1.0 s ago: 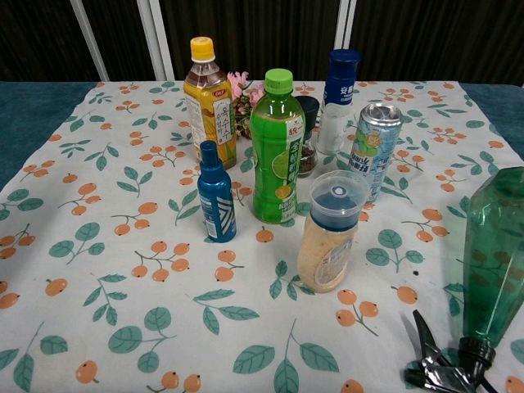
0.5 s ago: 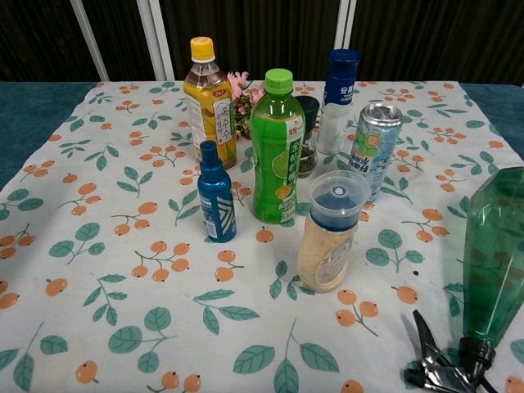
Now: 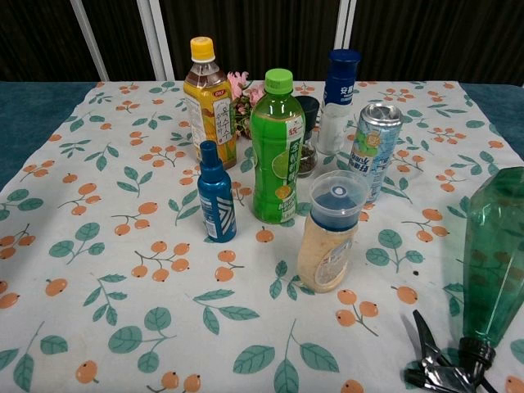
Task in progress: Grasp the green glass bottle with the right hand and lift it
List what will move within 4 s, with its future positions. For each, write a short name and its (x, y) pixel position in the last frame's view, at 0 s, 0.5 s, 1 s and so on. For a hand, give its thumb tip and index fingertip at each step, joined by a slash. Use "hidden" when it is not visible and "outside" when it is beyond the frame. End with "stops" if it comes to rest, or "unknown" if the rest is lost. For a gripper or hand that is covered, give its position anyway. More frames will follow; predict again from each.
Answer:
green spray bottle with black trigger: (490, 274) (490, 274) (490, 274) (490, 275) (490, 276) (488, 273) (483, 252) (504, 120) (510, 61)
black five-fingered robot hand: outside outside outside (522, 215)/(483, 189) (522, 231)/(462, 215) (522, 238)/(460, 228) (522, 221)/(472, 203) outside outside

